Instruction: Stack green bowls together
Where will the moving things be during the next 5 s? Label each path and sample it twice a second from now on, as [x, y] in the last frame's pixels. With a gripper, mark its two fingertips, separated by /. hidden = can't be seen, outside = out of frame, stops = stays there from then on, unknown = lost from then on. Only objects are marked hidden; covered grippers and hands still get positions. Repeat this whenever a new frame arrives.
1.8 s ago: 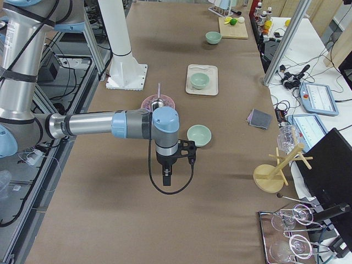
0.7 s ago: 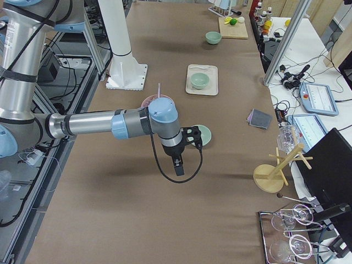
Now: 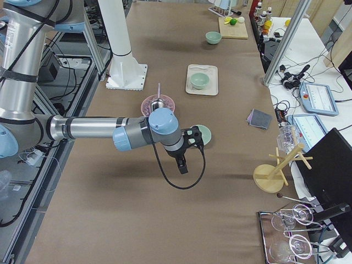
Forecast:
robot's left gripper: outside outside outside [204, 6]/[204, 9] [208, 17]/[209, 21] [210, 23]/[210, 27] [209, 29]/[209, 34] [210, 30]/[209, 35] [210, 31]/[209, 35] [210, 34]/[210, 35] [213, 32]/[213, 33]
robot's right gripper: [180, 151]/[185, 170] [184, 162]/[190, 180] [186, 156]/[190, 174] [194, 148]/[194, 165] stops

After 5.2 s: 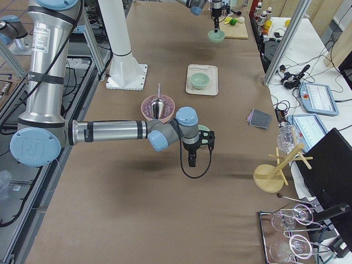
green bowl: [216, 36] [212, 46] [208, 56] [206, 62] [203, 68] [201, 74] [201, 76] [200, 77] stops
robot's left gripper: [214, 32]/[214, 32] [211, 34]/[211, 34] [202, 50]/[203, 50] [198, 63]/[198, 64] [197, 68]/[197, 68] [195, 69]/[196, 70] [195, 71]/[195, 71] [195, 72]/[195, 72] stops

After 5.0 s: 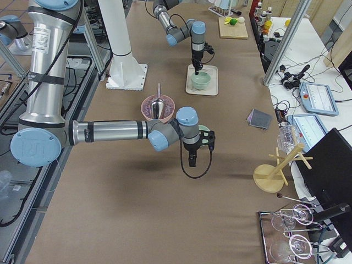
green bowl: [199, 135] [199, 135] [199, 135] [199, 135] [199, 135] [199, 135] [199, 135] [199, 135] [199, 135] [200, 132] [204, 122]
robot's left gripper: [195, 74]/[195, 74] [195, 74]/[195, 74] [195, 73]/[196, 74] [193, 68]/[198, 73] [193, 54]/[196, 59] [197, 31]/[198, 36] [201, 11]/[199, 16] [201, 8]/[199, 12] stops
robot's right gripper: [195, 150]/[194, 165] [195, 150]/[194, 165] [195, 150]/[194, 165] [195, 150]/[194, 165] [195, 150]/[194, 165] [195, 150]/[193, 165] [198, 140]/[197, 155] [201, 138]/[200, 149] [199, 142]/[199, 147] [198, 145]/[197, 147] [198, 141]/[198, 141]

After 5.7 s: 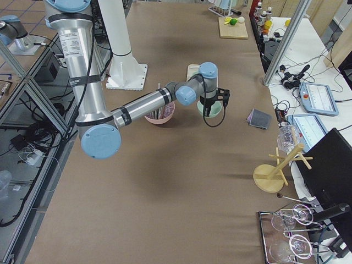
green bowl: [209, 107] [206, 93] [203, 78] stops
robot's left gripper: outside/[201, 0] outside outside stops
robot's right gripper: [208, 115]/[207, 116] [208, 93]/[208, 93] [201, 82]/[201, 83] [199, 79]/[199, 79] [198, 79]/[198, 79] [197, 80]/[197, 80] stops

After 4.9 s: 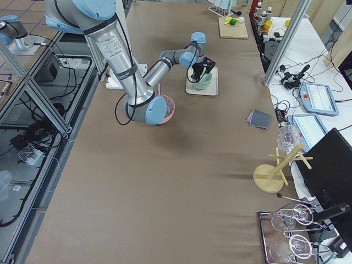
robot's right gripper: [197, 82]/[197, 82] [197, 82]/[196, 82] [197, 82]/[197, 82] [200, 81]/[199, 84] [204, 76]/[199, 85] [210, 83]/[207, 94] [209, 111]/[209, 124] [193, 151]/[195, 168] [187, 159]/[188, 176] [187, 157]/[188, 174] [185, 159]/[186, 177]

